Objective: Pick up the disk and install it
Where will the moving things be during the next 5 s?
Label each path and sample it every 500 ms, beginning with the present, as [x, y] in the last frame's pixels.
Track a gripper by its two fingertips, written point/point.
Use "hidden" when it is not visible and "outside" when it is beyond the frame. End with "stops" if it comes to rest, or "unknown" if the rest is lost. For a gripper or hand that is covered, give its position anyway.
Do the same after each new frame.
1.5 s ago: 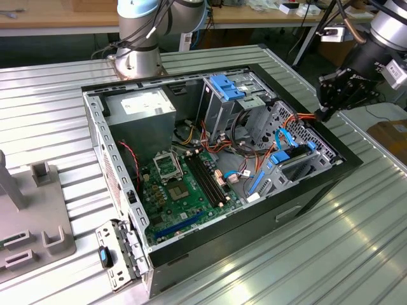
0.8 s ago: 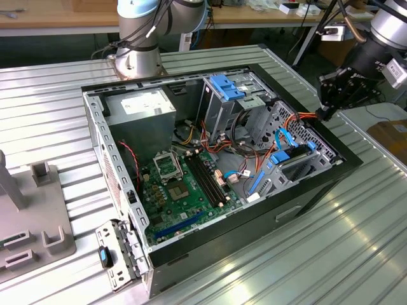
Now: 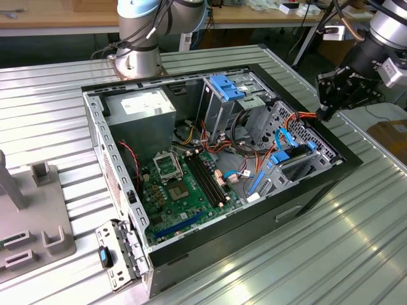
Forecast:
black SATA power connector with wires: [319, 116] [317, 117] [313, 119] [308, 121] [304, 122] stops
gripper: [322, 115]/[325, 116] [320, 116]/[323, 116] [317, 117]/[320, 118] [312, 119]/[315, 119] [307, 120]/[310, 121] stops

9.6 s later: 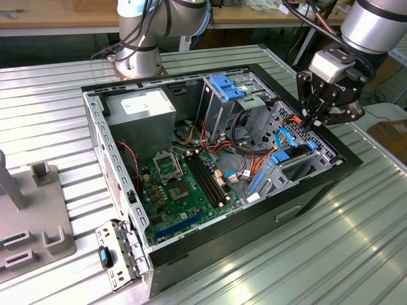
black SATA power connector with wires: [303, 126] [303, 127] [302, 128] [301, 129] [300, 130] [300, 132] [299, 134] [299, 136] [298, 138] stops
gripper: [307, 126]/[309, 128] [306, 127]/[308, 129] [304, 128]/[306, 131] [305, 132]/[307, 134] [304, 131]/[306, 133] [304, 131]/[306, 133] [305, 134]/[307, 136] [304, 137]/[307, 140] [303, 138]/[305, 141] stops

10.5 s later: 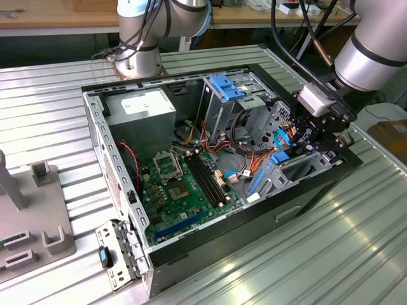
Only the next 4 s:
gripper: [296, 143]/[303, 150] [296, 142]/[303, 150] [297, 141]/[304, 149] [299, 139]/[306, 147] [301, 136]/[308, 144] stops

